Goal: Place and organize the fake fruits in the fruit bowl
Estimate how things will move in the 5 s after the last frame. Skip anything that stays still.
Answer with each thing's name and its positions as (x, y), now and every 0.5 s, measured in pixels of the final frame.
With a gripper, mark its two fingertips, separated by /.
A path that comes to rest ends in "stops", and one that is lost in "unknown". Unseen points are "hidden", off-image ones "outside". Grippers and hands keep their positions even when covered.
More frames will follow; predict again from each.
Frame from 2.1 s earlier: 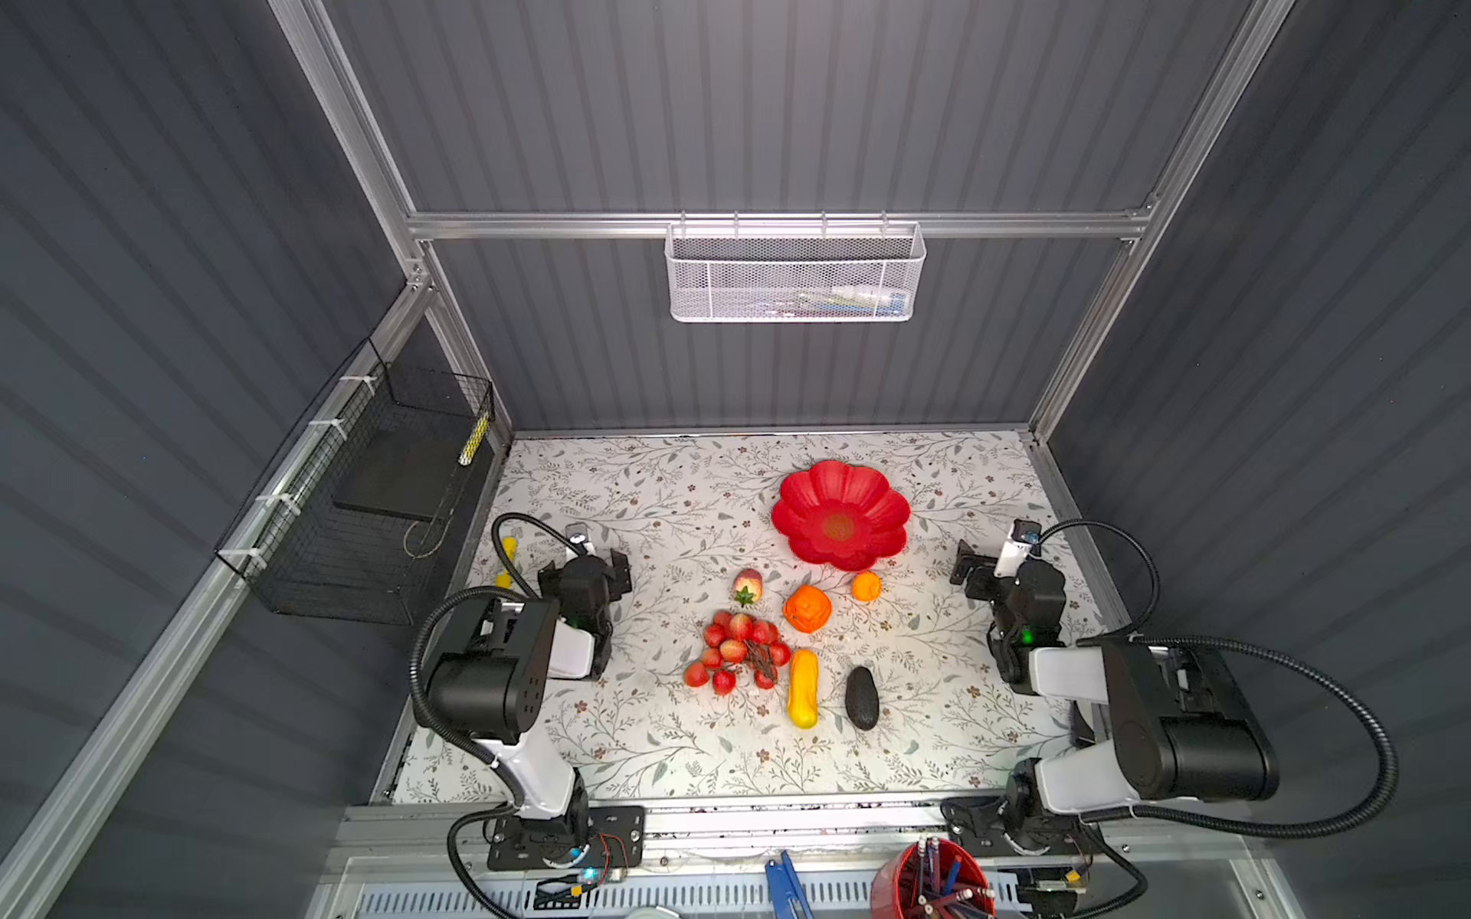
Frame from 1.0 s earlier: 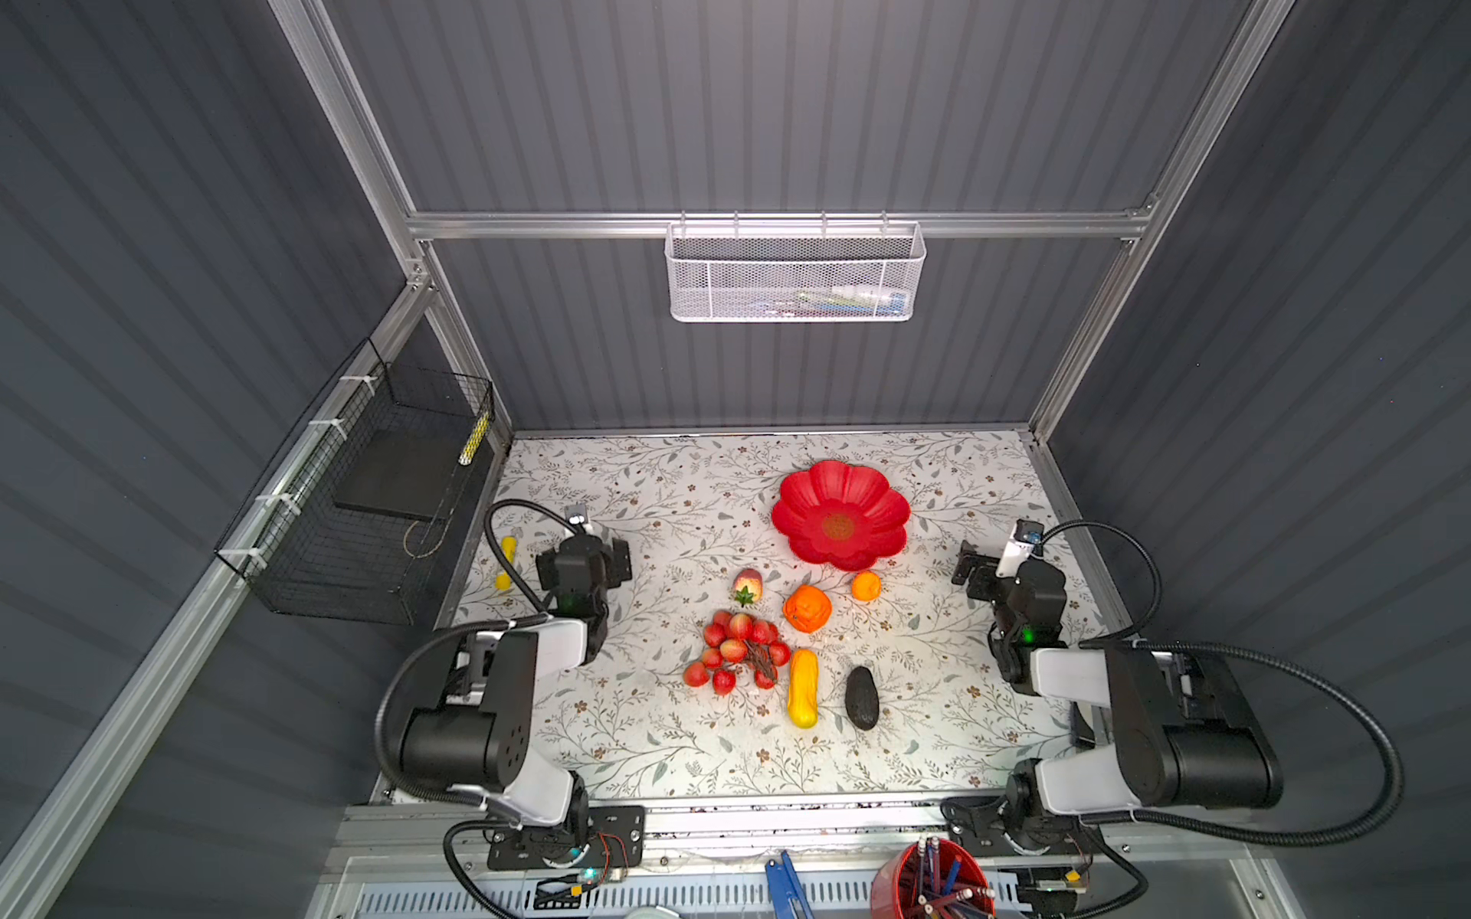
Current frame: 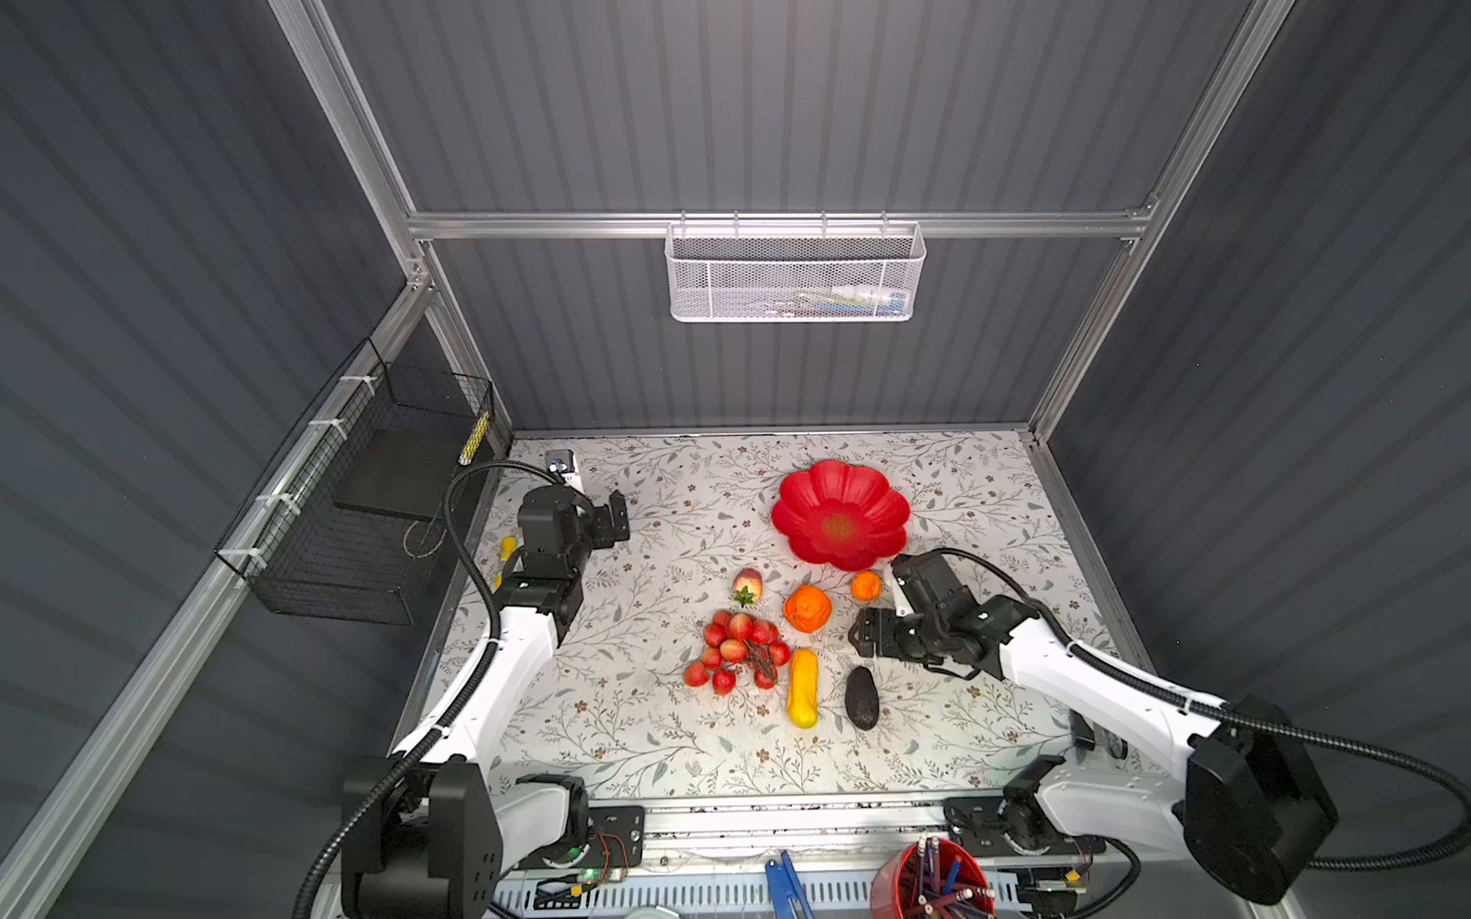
dark avocado: (862, 696) (869, 666) (880, 616) (857, 517) stops
robot's left gripper: (555, 499)/(617, 494) (550, 498)/(613, 492) (550, 500)/(613, 495) (551, 501)/(613, 496) (552, 502)/(615, 497) (596, 500)/(647, 502) (694, 538)/(737, 550) (723, 578)/(763, 589) (736, 575)/(758, 580) (764, 504)/(787, 510) (819, 512)/(839, 519)
robot's right gripper: (847, 631)/(890, 635) (838, 683)/(862, 683) (861, 597)/(881, 598) (843, 502)/(861, 503) (844, 506)/(867, 506) (865, 459)/(909, 465) (882, 505)/(931, 513) (883, 503)/(931, 511) (885, 506)/(933, 515) (890, 505)/(939, 515) (900, 517)/(948, 530)

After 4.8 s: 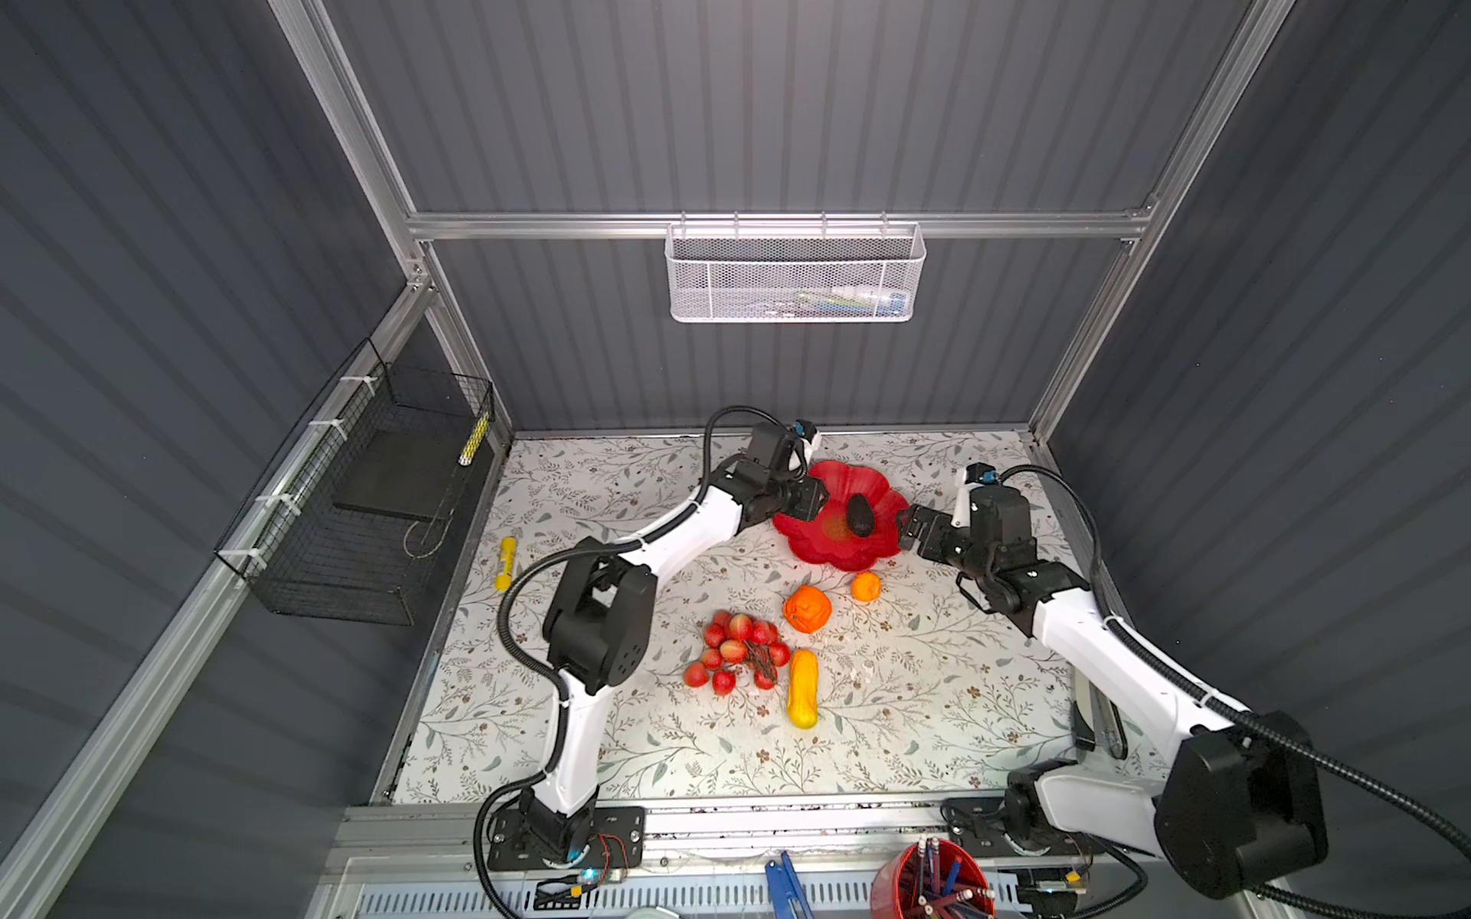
small orange fruit: (867, 586) (867, 586) (867, 586) (867, 586) (867, 586) (877, 592) (878, 564) (847, 497) hidden (818, 499) (818, 499)
robot's left gripper: (806, 490)/(828, 497) (822, 515)/(845, 522) (815, 510)/(847, 518) (787, 437)/(837, 448) (702, 497)/(760, 499) (663, 510)/(724, 506) (660, 511)/(722, 508) (635, 529)/(699, 520) (611, 561)/(674, 547) (659, 566)/(706, 560) (772, 623)/(818, 634)
robot's right gripper: (898, 511)/(946, 522) (900, 526)/(947, 540) (899, 530)/(946, 544) (872, 588)/(909, 598) (853, 583)/(885, 592) (858, 582)/(877, 587) (881, 574)/(901, 578) (831, 491)/(850, 490) (814, 490)/(835, 488) (816, 474)/(852, 472) (857, 446)/(905, 450)

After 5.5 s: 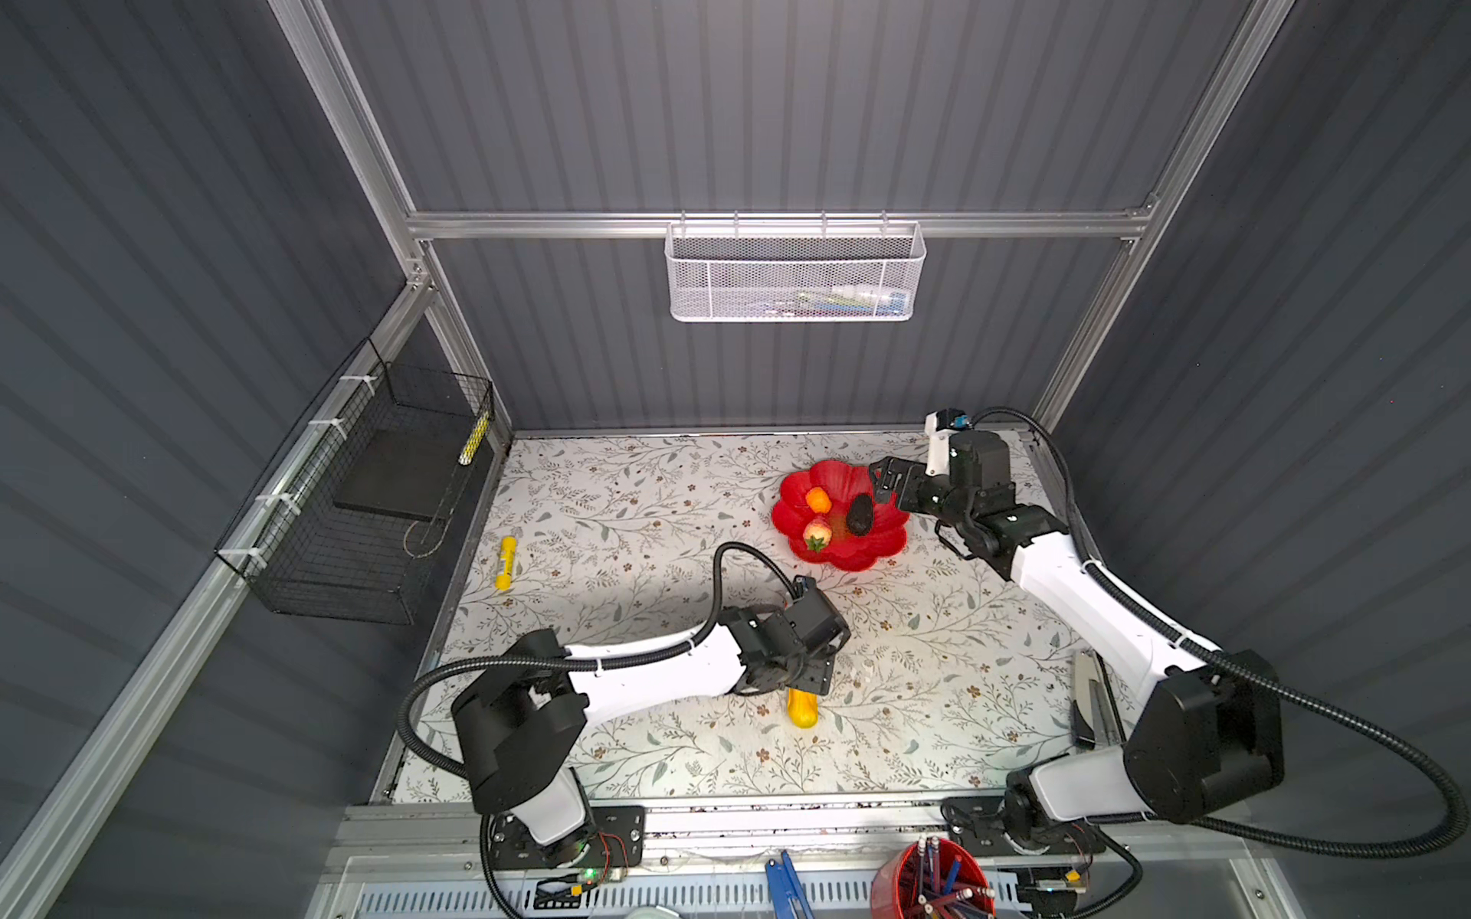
long yellow fruit: (802, 687) (808, 687) (814, 687) (866, 519) (832, 524) stops
large orange: hidden hidden (807, 609) (807, 609) (807, 609) (807, 609) (807, 609) (807, 609) (807, 609) (828, 564) (848, 529)
robot's left gripper: (783, 658)/(826, 669) (795, 671)/(827, 680) (808, 668)/(830, 675) (859, 503)/(881, 507) (829, 509)/(848, 512) (829, 503)/(857, 506) (797, 443)/(847, 451) (666, 513)/(730, 510) (619, 545)/(684, 530) stops
robot's right gripper: (869, 466)/(918, 472) (873, 473)/(921, 480) (879, 475)/(928, 484) (911, 476)/(959, 488) (920, 494)/(969, 508) (920, 497)/(969, 511) (866, 531)/(914, 538) (786, 600)/(831, 594) (787, 607)/(825, 602) (790, 592)/(818, 588) (841, 520)/(858, 533)

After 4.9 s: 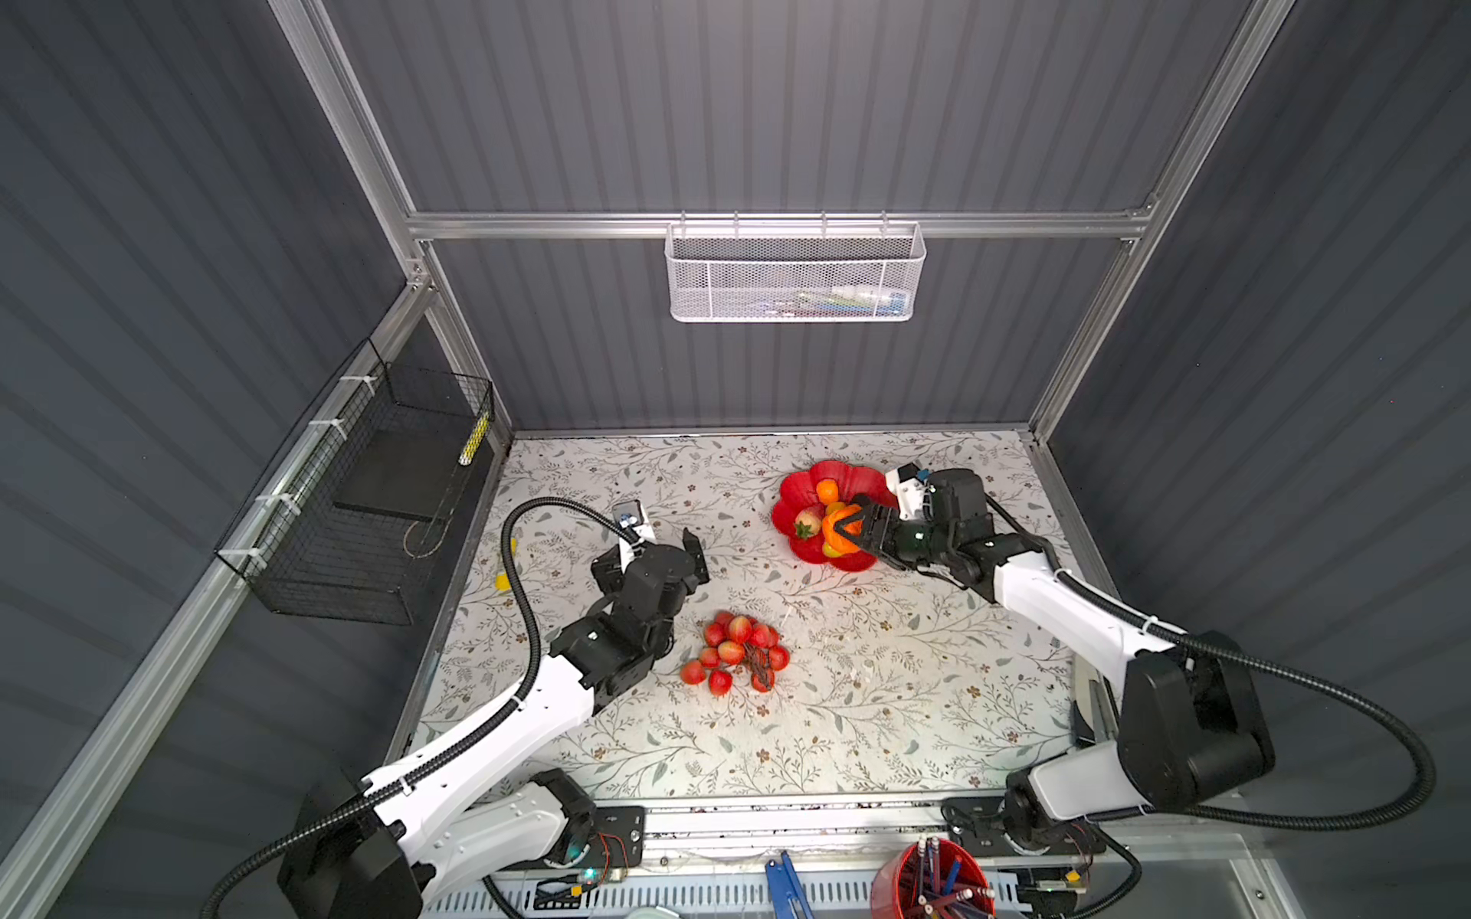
bunch of red lychees: (735, 652) (735, 652) (735, 652) (735, 652) (735, 652) (735, 652) (778, 643) (783, 599) (824, 517) (853, 471) (850, 481)
robot's left gripper: (622, 547)/(686, 533) (645, 548)/(709, 542) (690, 578)/(744, 586) (722, 635)/(769, 643) (734, 680)/(780, 684) (758, 680)/(794, 680) (776, 679)/(780, 679) (767, 647)/(771, 647) (816, 517)/(820, 519) (833, 496)/(836, 497) (808, 504)/(851, 521)
robot's right gripper: (836, 526)/(855, 535) (853, 519)/(867, 536) (855, 518)/(873, 541) (868, 487)/(890, 515) (884, 486)/(912, 509) (889, 489)/(920, 512) (890, 491)/(921, 514) (891, 494)/(922, 517) (910, 492)/(943, 516) (928, 500)/(964, 523) (933, 502)/(971, 525)

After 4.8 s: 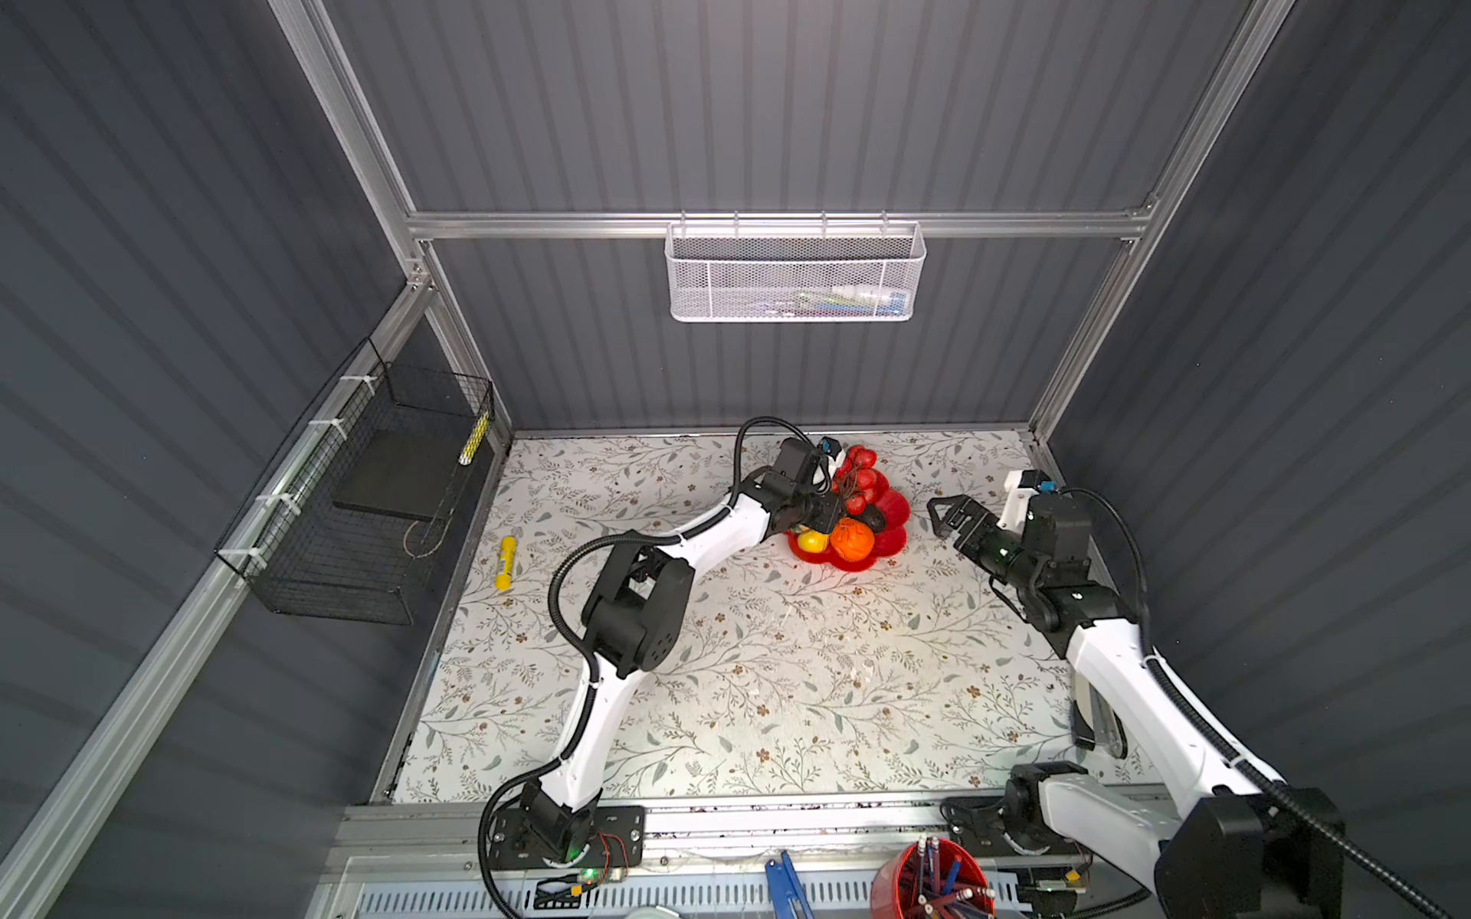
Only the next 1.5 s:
robot's left gripper: (824, 502)/(844, 510) (802, 470)/(849, 490) (646, 505)/(705, 518) (568, 566)/(624, 564)
robot's right gripper: (931, 500)/(968, 523) (943, 501)/(986, 524) (985, 539)/(1045, 555) (966, 538)/(1022, 547)

